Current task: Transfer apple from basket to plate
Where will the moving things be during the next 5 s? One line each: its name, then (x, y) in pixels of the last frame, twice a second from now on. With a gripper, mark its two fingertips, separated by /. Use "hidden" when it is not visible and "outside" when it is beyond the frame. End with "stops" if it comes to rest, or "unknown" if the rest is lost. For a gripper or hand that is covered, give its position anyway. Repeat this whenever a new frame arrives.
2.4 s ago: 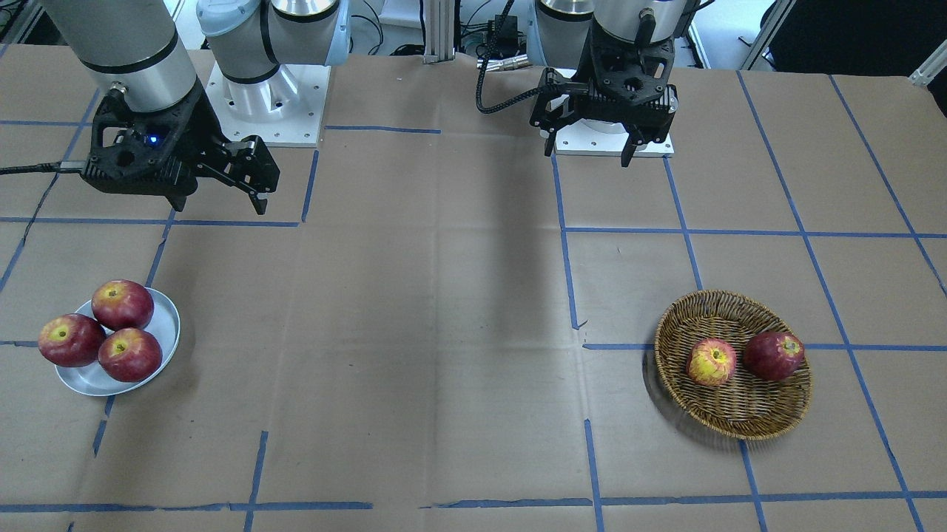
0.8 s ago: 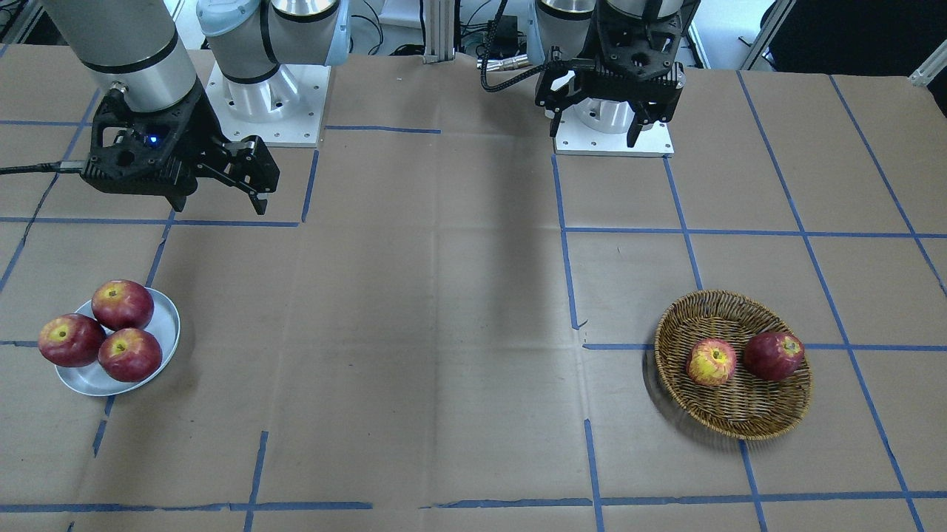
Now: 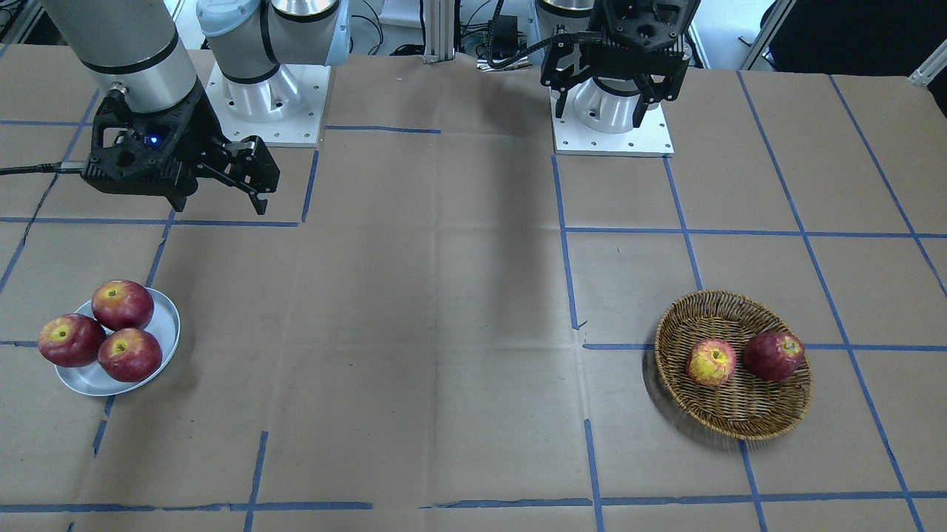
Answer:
yellow-red apple: (713, 362) (713, 362) (713, 362) (713, 362) (713, 362) (712, 360) (710, 357) (601, 346) (498, 343) (454, 343) (440, 344)
robot's left gripper: (643, 124)/(572, 118) (710, 187)/(642, 184) (748, 305)/(685, 296) (756, 371)/(698, 360) (740, 380)/(686, 369) (723, 375)/(676, 366) (718, 366)/(687, 362) (616, 356)/(582, 356) (498, 352)/(466, 353) (446, 364)/(415, 365) (442, 360)/(401, 361)

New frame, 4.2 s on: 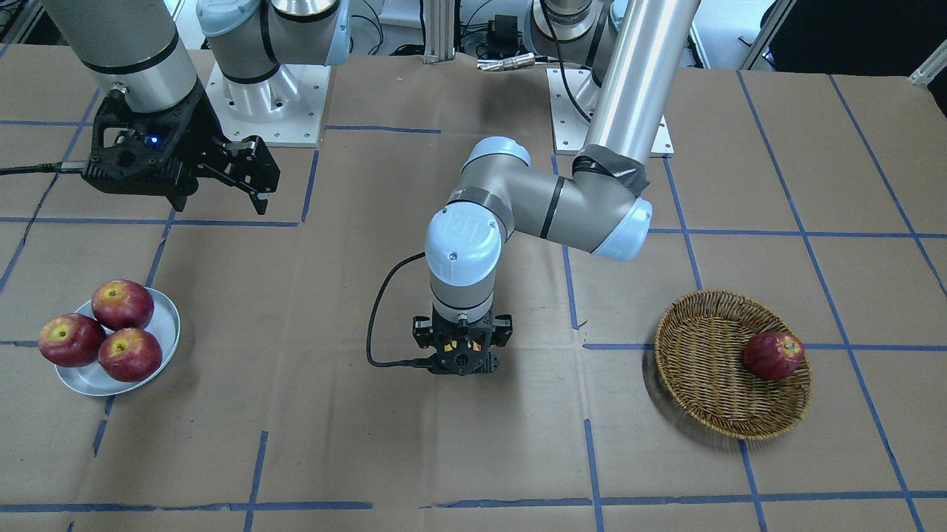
yellow-red apple: (463, 343) (449, 343) (435, 344) stops
robot's left gripper: (476, 357)/(444, 358) (440, 363)/(407, 364) (447, 357)/(395, 359) (481, 338)/(419, 339) (622, 218)/(548, 215) (664, 157)/(590, 155) (676, 159)/(603, 159) (677, 156)/(603, 155) stops
robot's right gripper: (261, 209)/(187, 206) (261, 209)/(187, 206) (261, 209)/(187, 206) (261, 209)/(187, 206) (261, 209)/(187, 206) (262, 210)/(188, 207) (328, 231)/(255, 229) (425, 271)/(357, 267) (460, 305)/(399, 300) (454, 336)/(398, 331) (453, 347)/(400, 343)

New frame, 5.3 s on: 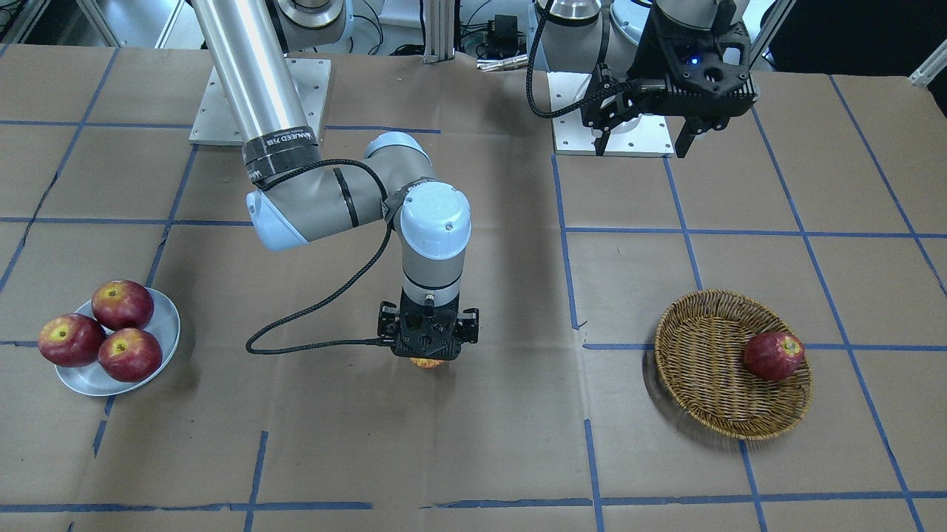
yellow-red apple: (428, 344) (375, 335) (321, 325) (243, 317) (138, 310) (63, 306) (73, 313) (81, 318) (86, 317) stops
robot's right gripper: (449, 348)/(402, 344) (439, 352)/(407, 349) (384, 326)/(344, 322) (218, 319)/(172, 318) (93, 310)/(47, 312) (96, 308)/(57, 311) (103, 319)/(65, 322) (108, 320)/(65, 324) (100, 318)/(33, 323) (122, 286)/(45, 293) (219, 220)/(142, 224)

